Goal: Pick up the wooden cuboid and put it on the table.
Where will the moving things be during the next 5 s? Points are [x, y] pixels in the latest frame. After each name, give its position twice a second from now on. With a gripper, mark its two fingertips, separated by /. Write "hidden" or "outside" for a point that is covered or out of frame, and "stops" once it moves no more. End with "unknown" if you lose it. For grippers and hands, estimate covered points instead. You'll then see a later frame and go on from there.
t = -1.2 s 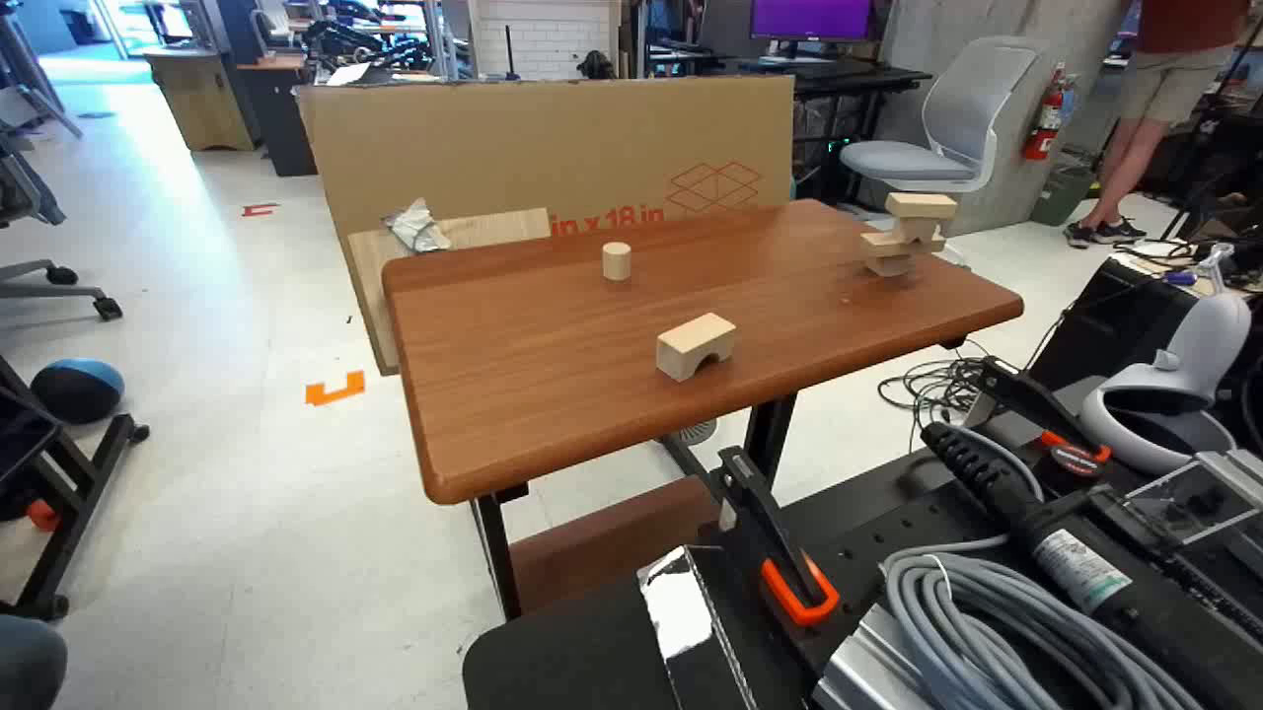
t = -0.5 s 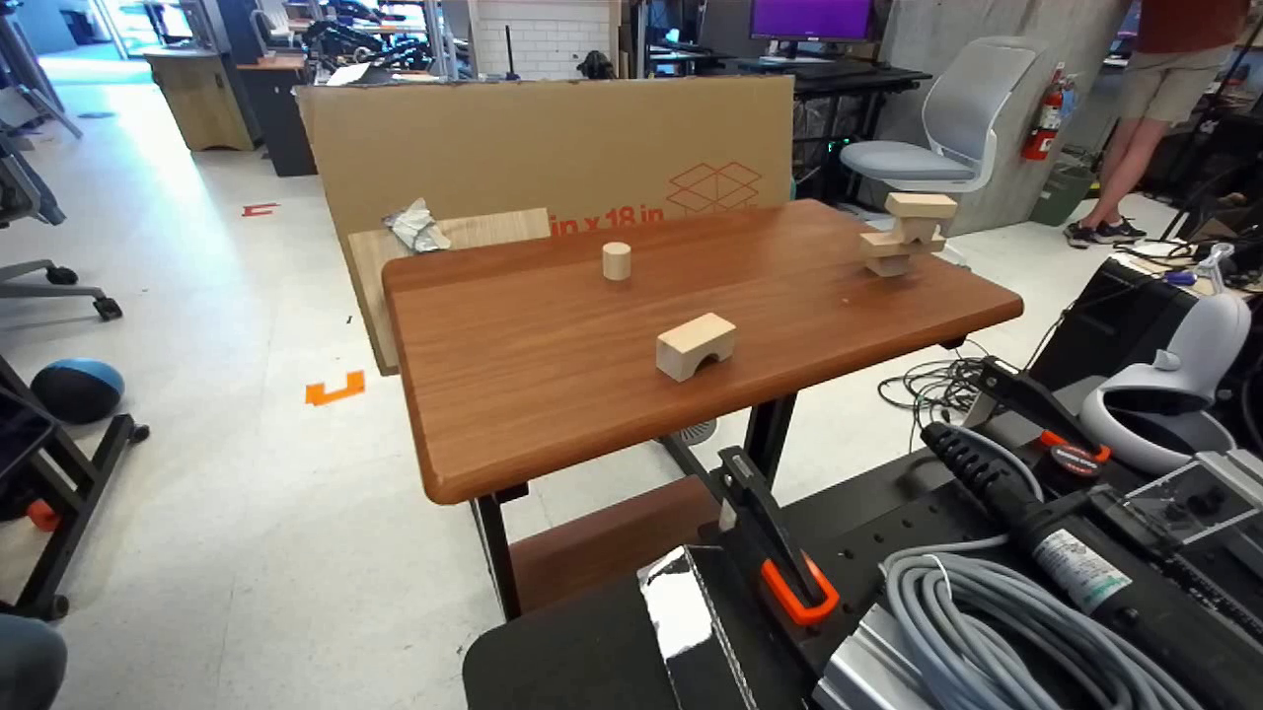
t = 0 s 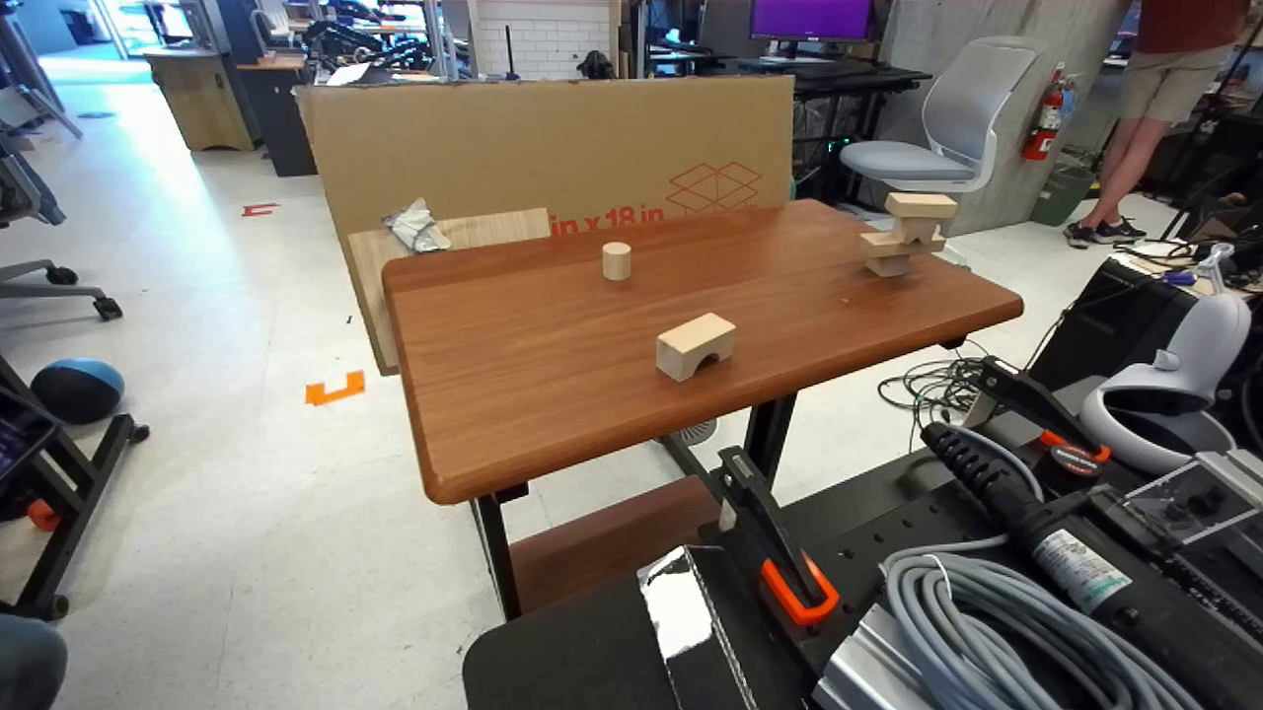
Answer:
gripper: outside outside [1015, 7]/outside [971, 109]/[879, 88] [983, 143]/[893, 131] [1007, 162]/[916, 158] [991, 191]/[904, 190] [983, 206]/[898, 208] [961, 216]/[902, 219] stops

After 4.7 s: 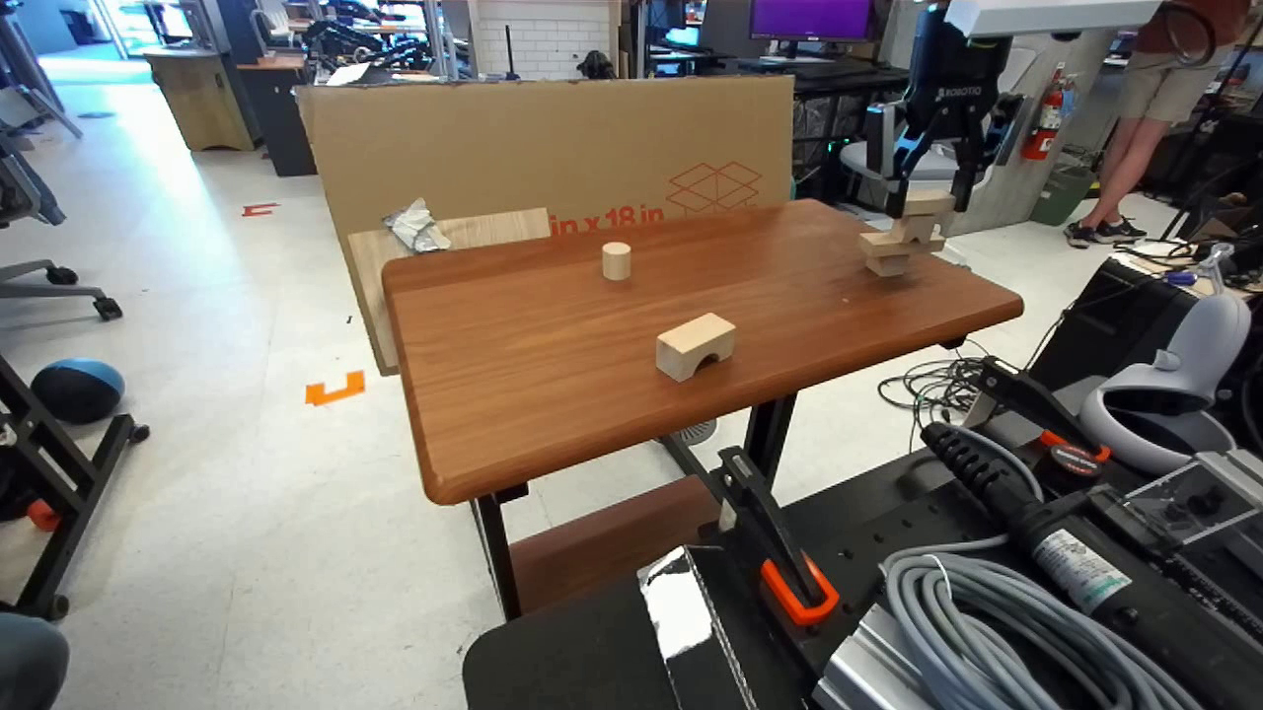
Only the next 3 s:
wooden cuboid block: [922, 203] [903, 201] [879, 199] [843, 221] [822, 265] [815, 296] [815, 298]
gripper: [954, 211]/[897, 218] [947, 210]/[894, 225] [908, 196]/[856, 212] [867, 223]/[819, 238] [846, 270]/[804, 287] [844, 301]/[806, 320] [854, 275]/[797, 297]

